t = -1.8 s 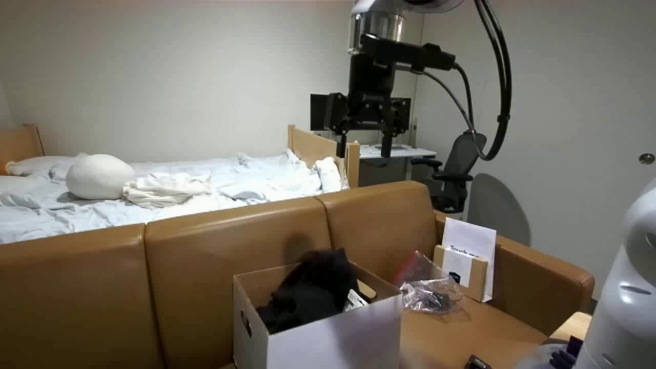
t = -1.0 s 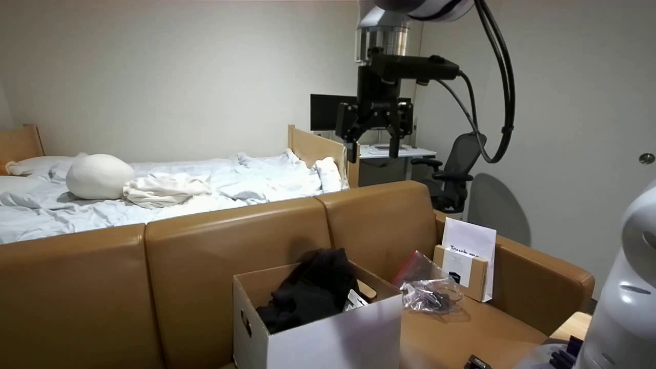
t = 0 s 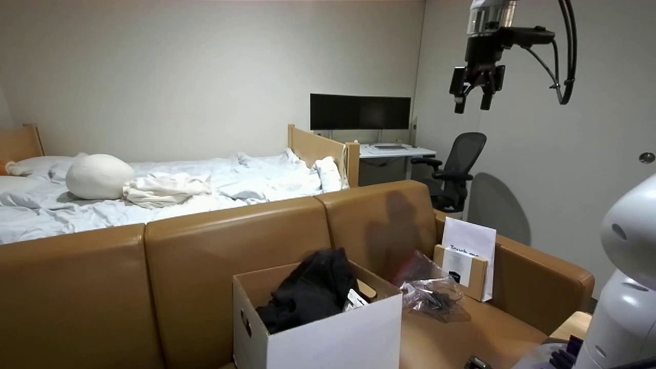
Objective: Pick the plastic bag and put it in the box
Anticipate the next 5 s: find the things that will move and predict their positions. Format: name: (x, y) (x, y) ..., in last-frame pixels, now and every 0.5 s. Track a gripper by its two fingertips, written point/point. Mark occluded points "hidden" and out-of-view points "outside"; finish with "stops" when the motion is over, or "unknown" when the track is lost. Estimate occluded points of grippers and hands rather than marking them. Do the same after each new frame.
gripper: (484, 111)/(460, 114) (463, 129)/(437, 131) (461, 128)/(435, 129) (457, 165)/(433, 164) (475, 197)/(451, 192) (472, 200)/(448, 195) (450, 233)/(428, 233) (453, 273)/(430, 277) (453, 267)/(430, 269) (442, 283)/(420, 288) (435, 293)/(414, 297)

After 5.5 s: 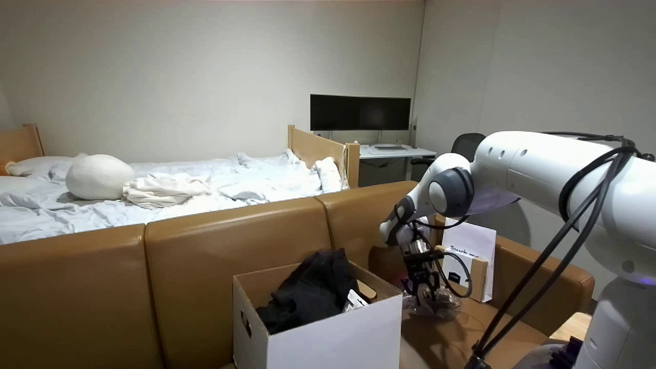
clear plastic bag with red zipper: (425, 292) (428, 290) (432, 287) (441, 270) (448, 251) (445, 231) (434, 213) (416, 200) (397, 189) (405, 184) (434, 192)
gripper: (435, 301)/(419, 305) (442, 294)/(438, 295) (441, 296)/(439, 297) (449, 285)/(448, 285) (458, 258)/(456, 258) (456, 233)/(454, 233) (445, 213)/(444, 214) (423, 195)/(422, 197) (409, 183)/(409, 185) (413, 182)/(413, 183) (442, 193)/(442, 193)

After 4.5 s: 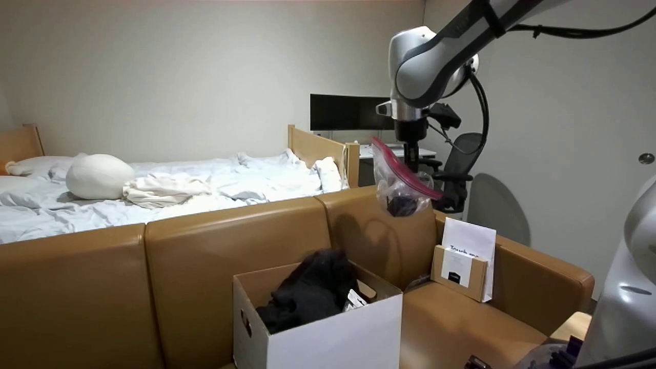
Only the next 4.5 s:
clear plastic bag with red zipper: (403, 183) (432, 191) (430, 196) (425, 199) (398, 189) (345, 194) (326, 244) (336, 287) stops
gripper: (412, 182)/(412, 183) (441, 192)/(441, 192) (439, 195)/(439, 196) (437, 197)/(437, 197) (409, 181)/(409, 182) (348, 182)/(349, 183) (329, 225)/(332, 226) (337, 220)/(352, 216) (357, 186)/(380, 182) (382, 177)/(405, 178)

